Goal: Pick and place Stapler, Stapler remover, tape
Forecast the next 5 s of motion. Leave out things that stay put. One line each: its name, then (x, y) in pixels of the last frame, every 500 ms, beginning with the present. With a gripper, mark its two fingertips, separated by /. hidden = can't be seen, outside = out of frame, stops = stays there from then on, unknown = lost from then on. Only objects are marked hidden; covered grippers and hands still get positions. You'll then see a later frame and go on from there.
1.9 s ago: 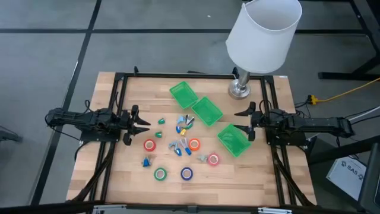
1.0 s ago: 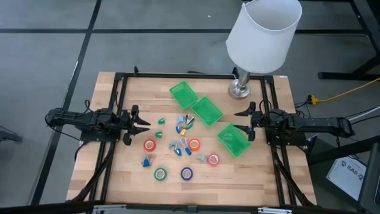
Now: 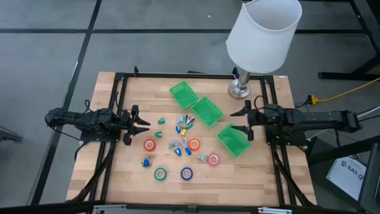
orange tape roll: (194, 144) (194, 144) (194, 144) (194, 144) (194, 144) (194, 144) (194, 144) (193, 143) (194, 129) (196, 118) (199, 114)
robot's right gripper: (230, 127)/(230, 116) (205, 123)/(205, 112) (185, 126)/(184, 115) (192, 142)/(189, 131) (195, 145)/(192, 135) (195, 145)/(192, 135) (194, 141)/(193, 138) (193, 140)/(193, 138) (189, 128)/(189, 126) (199, 111)/(199, 109) (205, 103)/(205, 102)

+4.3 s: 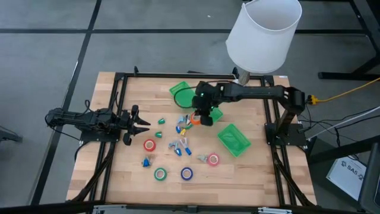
orange tape roll: (195, 119) (198, 116) (200, 112) (202, 109) stops
robot's right gripper: (196, 115)/(195, 113) (204, 106)/(204, 105) (205, 102)/(205, 101) (204, 103)/(204, 99) (197, 105)/(198, 101) (195, 118)/(195, 113) (197, 139)/(197, 136) (204, 161)/(203, 157) (215, 164)/(213, 160) stops

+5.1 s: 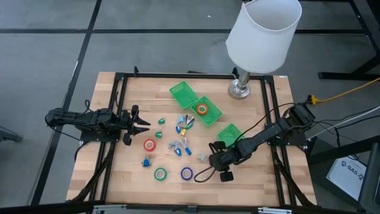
robot's right gripper: (215, 166)/(215, 162) (215, 165)/(214, 163) (214, 167)/(214, 165) (210, 162)/(209, 160) (201, 139)/(201, 137) (203, 127)/(203, 125) (206, 121)/(207, 119) (206, 118)/(207, 117) (207, 116)/(207, 114) (206, 111)/(206, 109) (210, 108)/(211, 107)

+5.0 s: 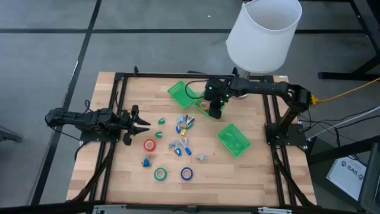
robot's right gripper: (210, 108)/(211, 107) (214, 111)/(215, 109) (214, 111)/(215, 106) (210, 108)/(211, 103) (198, 114)/(199, 109) (197, 136)/(198, 130) (202, 156)/(201, 150) (202, 171)/(201, 164) (194, 188)/(192, 181) (190, 189)/(187, 183) (187, 182)/(185, 176)

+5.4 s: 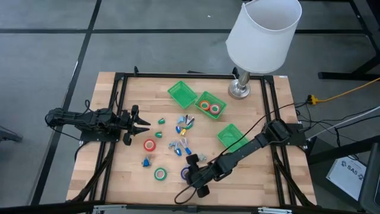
blue tape roll: (186, 174) (188, 173) (189, 169) (189, 167) (189, 165) (189, 158) (186, 136) (187, 119) (193, 110) (198, 102) (202, 101)
robot's right gripper: (188, 180)/(186, 174) (191, 178)/(189, 173) (191, 174)/(190, 172) (192, 175)/(192, 173) (193, 174)/(192, 172) (188, 163)/(188, 161) (183, 135)/(184, 134) (187, 118)/(187, 116) (193, 108)/(194, 107) (196, 105)/(197, 103) (203, 104)/(203, 103)

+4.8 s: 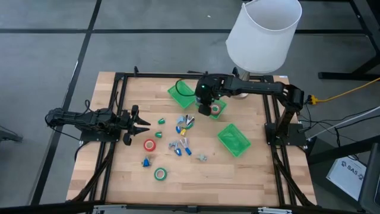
robot's right gripper: (200, 102)/(200, 100) (203, 105)/(203, 103) (203, 106)/(204, 104) (202, 107)/(203, 103) (202, 107)/(203, 103) (194, 107)/(196, 102) (190, 118)/(191, 113) (190, 133)/(190, 128) (195, 154)/(195, 148) (207, 162)/(206, 156) (206, 160)/(206, 154)

